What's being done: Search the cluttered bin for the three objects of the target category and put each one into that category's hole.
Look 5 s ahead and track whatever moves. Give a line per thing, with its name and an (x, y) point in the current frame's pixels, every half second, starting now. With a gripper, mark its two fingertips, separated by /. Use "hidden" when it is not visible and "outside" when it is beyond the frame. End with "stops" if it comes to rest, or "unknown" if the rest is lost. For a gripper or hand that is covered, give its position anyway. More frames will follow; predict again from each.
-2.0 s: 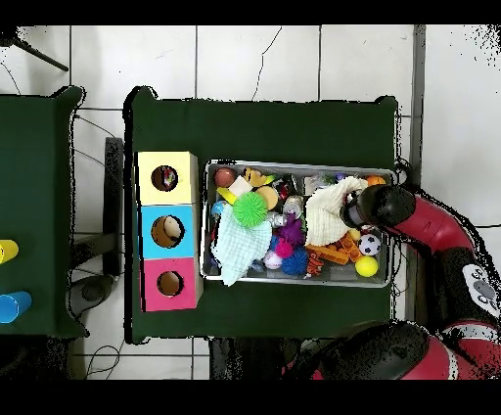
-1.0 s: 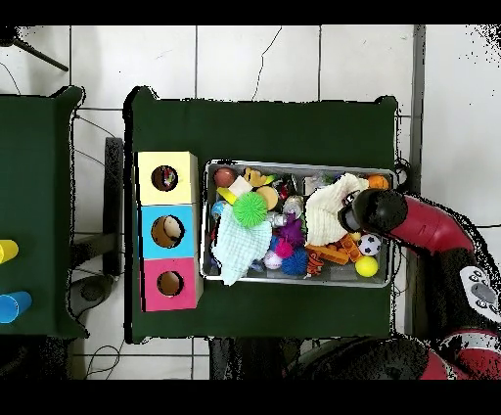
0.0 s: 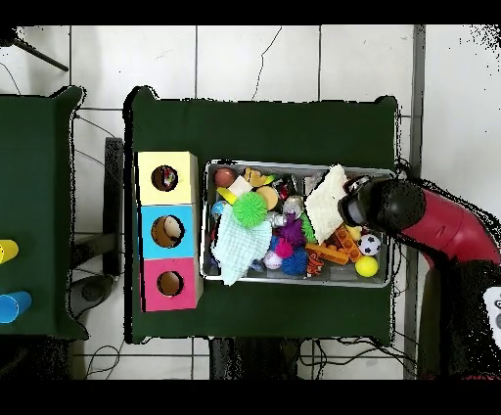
cream knitted cloth: (330, 204) (306, 207) (283, 210) (284, 213) (288, 216) stops
gripper: (358, 197)/(358, 197) (308, 213)/(308, 213) (289, 226)/(290, 227) (303, 224)/(312, 238) (323, 231)/(330, 246) (371, 215)/(378, 231) (409, 176)/(415, 191) (401, 166)/(407, 181) (377, 165)/(383, 178) (354, 155)/(362, 169) (351, 155)/(359, 168)

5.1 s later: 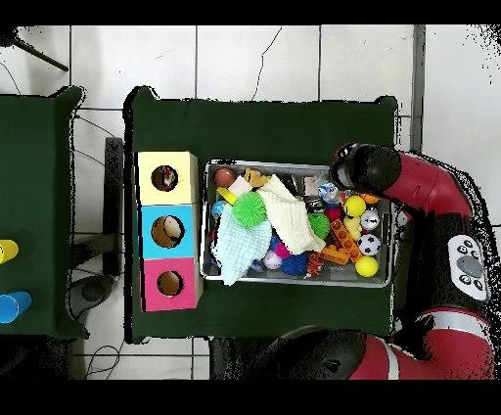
gripper: (351, 156)/(359, 169) (352, 160)/(360, 174) (350, 169)/(358, 182) (355, 181)/(363, 194) (364, 189)/(371, 202) (364, 194)/(371, 207) (363, 193)/(369, 206) (367, 182)/(372, 195) (353, 181)/(359, 194) (349, 180)/(354, 192) (353, 182)/(353, 182)

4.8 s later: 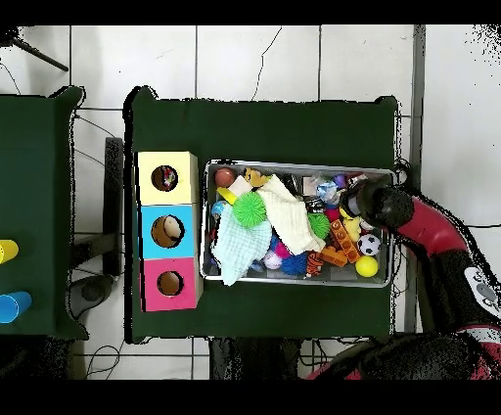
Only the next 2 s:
gripper: (351, 179)/(355, 191) (353, 182)/(353, 182) (360, 182)/(360, 182) (384, 175)/(384, 175) (376, 179)/(376, 179)

